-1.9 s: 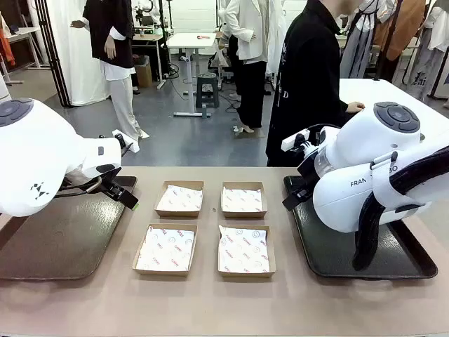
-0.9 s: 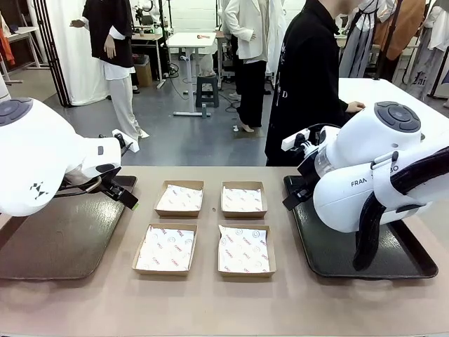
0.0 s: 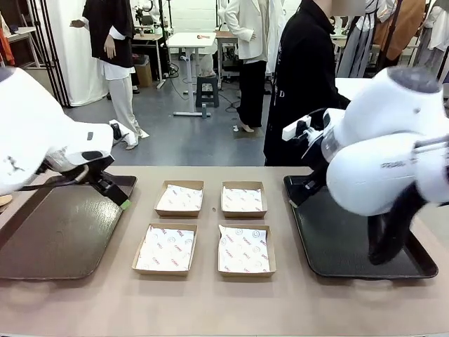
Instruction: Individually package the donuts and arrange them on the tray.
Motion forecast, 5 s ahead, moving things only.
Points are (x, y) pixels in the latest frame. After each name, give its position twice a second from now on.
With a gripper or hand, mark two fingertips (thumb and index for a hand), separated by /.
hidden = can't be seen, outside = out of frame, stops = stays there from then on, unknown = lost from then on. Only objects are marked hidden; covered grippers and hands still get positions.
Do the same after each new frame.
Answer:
small black serving tray: hidden hidden hidden hidden hidden (262, 118) (234, 122) (219, 130) (214, 137) (206, 142) (203, 145)
white-drizzled dark donut: hidden hidden hidden hidden hidden (243, 108) (221, 110) (209, 116) (200, 121) (188, 127) (185, 130)
red glazed donut: hidden hidden hidden hidden hidden (268, 110) (248, 114) (239, 120) (233, 125) (222, 128) (220, 131)
yellow glazed donut: hidden hidden hidden hidden hidden (250, 117) (218, 119) (201, 127) (193, 136) (185, 143) (182, 145)
chocolate sprinkle donut: hidden hidden hidden hidden hidden (276, 118) (246, 122) (232, 131) (229, 139) (223, 143) (220, 147)
hand on the left: outside (373, 127)/(369, 138) (345, 131)/(338, 137) (304, 125)/(297, 131) (262, 119)/(256, 125) (226, 115)/(219, 120) (196, 115)/(189, 119) (179, 120)/(172, 122) (166, 127)/(159, 130) (154, 135)/(147, 140) (152, 138)/(145, 143)
hand on the right: outside outside (354, 104)/(361, 103) (334, 107)/(341, 108) (314, 110)/(321, 113) (293, 114)/(300, 118) (272, 121)/(279, 128) (265, 131)/(272, 138) (263, 136)/(272, 142) (254, 138)/(264, 142) (251, 141)/(261, 145)
robot's left gripper: (121, 206)/(101, 188) (88, 205)/(69, 183) (92, 210)/(74, 190) (81, 159)/(77, 171) (22, 115)/(36, 153) (29, 142)/(37, 179) (28, 148)/(34, 184) stops
robot's right gripper: (322, 184)/(299, 203) (376, 181)/(353, 206) (368, 186)/(345, 209) (388, 179)/(378, 168) (438, 186)/outside (435, 193)/(444, 159) (430, 199)/(435, 167) stops

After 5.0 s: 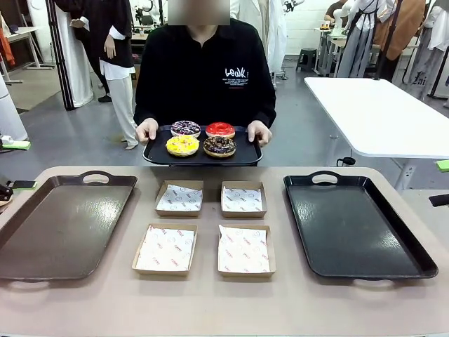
small black serving tray: (203, 145) (210, 139) (217, 135) (223, 131) stops
white-drizzled dark donut: (185, 130) (194, 125) (202, 121) (208, 117) stops
red glazed donut: (220, 131) (228, 126) (234, 122) (239, 120) stops
yellow glazed donut: (182, 145) (192, 139) (199, 134) (205, 130) (207, 130) stops
chocolate sprinkle donut: (220, 147) (227, 141) (233, 136) (238, 133) stops
hand on the left: (152, 138)/(145, 143) (162, 132)/(155, 137) (171, 128)/(165, 133) (178, 125)/(172, 129) (180, 125)/(174, 130) stops
hand on the right: (251, 141)/(261, 145) (256, 137)/(266, 141) (263, 133)/(272, 138) (268, 130)/(276, 135) (270, 132)/(277, 136) (271, 132)/(278, 136) (270, 131)/(277, 136) stops
robot's left gripper: (29, 149)/(35, 185) (30, 149)/(36, 185) (75, 124)/(66, 156) (132, 149)/(104, 164) (152, 174)/(121, 176) (165, 180)/(136, 181) (164, 179)/(135, 180) (166, 181)/(137, 182) (173, 187)/(145, 188) (173, 190)/(146, 191) (170, 194)/(150, 194)

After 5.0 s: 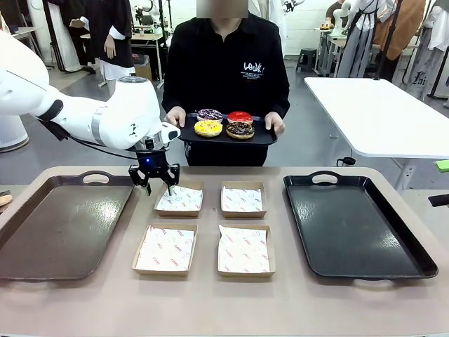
paper-lined cardboard box: (180, 199) (180, 199) (177, 199) (178, 186) (181, 152) (184, 144) stops
small black serving tray: (226, 129) (226, 129) (226, 129) (227, 129) (229, 133) (232, 133) (232, 133) (231, 134) (230, 135) (229, 136) (221, 138)
white-drizzled dark donut: (210, 117) (209, 117) (209, 117) (210, 116) (213, 120) (213, 117) (209, 100) (201, 117) (188, 143) stops
yellow glazed donut: (208, 128) (208, 128) (207, 128) (208, 128) (211, 133) (213, 134) (213, 134) (212, 135) (211, 137) (210, 138) (202, 138)
chocolate sprinkle donut: (240, 131) (240, 131) (239, 131) (241, 130) (243, 134) (245, 136) (245, 136) (245, 136) (244, 137) (243, 138) (234, 138)
hand on the left: (182, 126)/(176, 129) (182, 126)/(175, 129) (182, 125)/(175, 128) (182, 123)/(176, 127) (187, 123)/(185, 125) (207, 121)/(220, 120) (201, 103)/(214, 101) (188, 118)/(200, 121) (169, 143)/(179, 150) (187, 117)/(195, 115) (175, 126)/(170, 131)
hand on the right: (268, 129)/(276, 133) (269, 130)/(276, 134) (272, 129)/(276, 133) (273, 129)/(278, 133) (275, 132)/(280, 135) (276, 133)/(282, 135) (277, 133)/(282, 135) (276, 132)/(282, 134) (275, 132)/(280, 134) (273, 133)/(279, 136) (266, 135)/(272, 138)
robot's left gripper: (170, 194)/(150, 194) (162, 197)/(155, 197) (159, 196)/(159, 196) (157, 177)/(157, 177) (160, 141)/(160, 141) (163, 136)/(162, 136) stops

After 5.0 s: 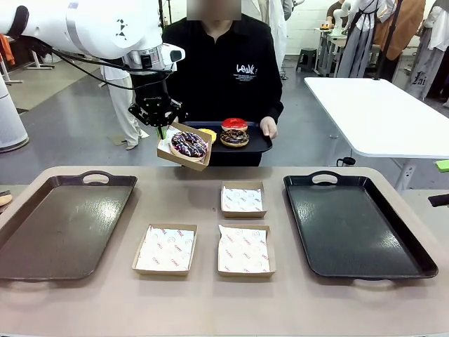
paper-lined cardboard box: (184, 147) (179, 143) (133, 148) (104, 161) (96, 166) (95, 167) (84, 170) (75, 179) (74, 182) (74, 182) (78, 184)
white-drizzled dark donut: (189, 146) (182, 144) (139, 150) (111, 163) (103, 168) (102, 168) (91, 172) (81, 181) (80, 184) (80, 184) (84, 186)
hand on the left: (175, 126)/(170, 131) (168, 132)/(162, 137) (167, 134)/(161, 140) (171, 131)/(166, 136) (175, 128)/(170, 133) stops
robot's left gripper: (163, 136)/(162, 136) (155, 133)/(155, 133) (109, 136)/(108, 136) (80, 154)/(79, 154) (73, 159)/(72, 159) (73, 159)/(72, 159) (64, 159)/(63, 159) (54, 170)/(54, 170) (54, 173)/(54, 173) stops
robot's right gripper: (432, 201)/(437, 168) (420, 193)/(420, 161) (370, 150)/(352, 124) (333, 162)/(304, 149) (328, 168)/(299, 157) (329, 168)/(300, 156) (323, 170)/(294, 160) (294, 180)/(264, 178) (277, 190)/(249, 189) stops

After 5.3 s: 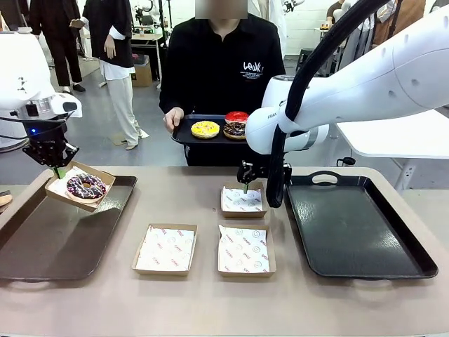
paper-lined cardboard box: (80, 186) (83, 189) (87, 192) (88, 196) stops
paper-lined cardboard box: (243, 199) (243, 199) (243, 199) (243, 199) (242, 200) (244, 196) (248, 190) (247, 175) (243, 154) (240, 152) (240, 152)
white-drizzled dark donut: (86, 188) (89, 191) (92, 193) (92, 196) stops
hand on the left: (176, 125)/(172, 131) (176, 125)/(172, 131) (176, 125)/(171, 131) (176, 125)/(172, 132) (176, 126)/(172, 132) (176, 126)/(172, 132) (176, 126)/(171, 132) (185, 121)/(186, 123) (201, 113)/(211, 109) (228, 118)/(239, 118) (224, 120)/(236, 118)
robot's left gripper: (61, 177)/(60, 177) (64, 185)/(63, 185) (67, 187)/(67, 187) (82, 182)/(53, 181) (81, 181)/(56, 181) (85, 179)/(54, 179) (84, 173)/(55, 177) (18, 166)/outside outside outside outside
robot's right gripper: (274, 193)/(246, 191) (276, 197)/(248, 196) (275, 198)/(247, 196) (264, 200)/(256, 200) (260, 200)/(260, 200) (262, 198)/(262, 198) (267, 193)/(267, 193) (276, 167)/(275, 167) (270, 147)/(269, 147) (265, 148)/(264, 148) (265, 148)/(264, 148)

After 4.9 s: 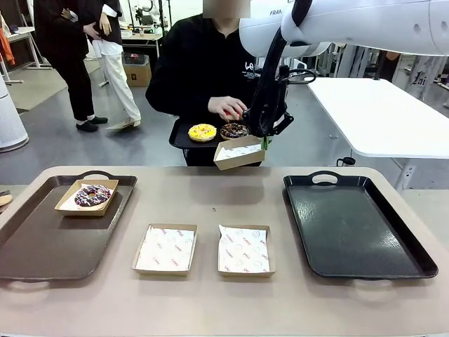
paper-lined cardboard box: (240, 152) (240, 152) (240, 152) (240, 154) (240, 154) (242, 152) (275, 143) (322, 148) (330, 162) (326, 173) (325, 174)
small black serving tray: (220, 133) (222, 133) (224, 133) (220, 135) (211, 136) (203, 136) (205, 137) (214, 133) (221, 131) (226, 129) (227, 129)
red glazed donut: (234, 115) (221, 115) (239, 147) (238, 151) (237, 152) (239, 150) (268, 141) (313, 147) (322, 161) (317, 172) (317, 174)
yellow glazed donut: (203, 133) (204, 133) (208, 136) (203, 137) (194, 136) (186, 136) (187, 137) (196, 133) (203, 130) (208, 128) (208, 128)
chocolate sprinkle donut: (234, 132) (236, 132) (239, 133) (235, 134) (227, 135) (219, 136) (220, 136) (229, 133) (236, 130) (240, 129) (241, 128)
hand on the left: (227, 120)/(239, 119) (208, 122)/(221, 117) (225, 157)/(237, 155) (197, 143)/(201, 150) (164, 129)/(159, 140) (156, 133)/(151, 138) (157, 134)/(152, 138) (166, 130)/(162, 135) (174, 127)/(169, 132) (179, 125)/(174, 131) (179, 124)/(175, 131)
hand on the right: outside outside outside outside outside outside (254, 132)/(259, 136) (262, 130)/(268, 135) (269, 128)/(274, 133) (273, 127)/(278, 132) (273, 126)/(278, 131)
robot's left gripper: outside outside outside outside outside outside outside outside (71, 146)/(42, 164) (103, 173)/(70, 183) (126, 189)/(91, 194)
robot's right gripper: (265, 148)/(264, 148) (265, 148)/(264, 148) (265, 148)/(264, 148) (265, 148)/(264, 148) (265, 148)/(264, 148) (265, 148)/(264, 148) (296, 133)/(296, 133) (354, 143)/(353, 143) (350, 163)/(350, 163) (345, 171)/(344, 171) (345, 170)/(345, 170)

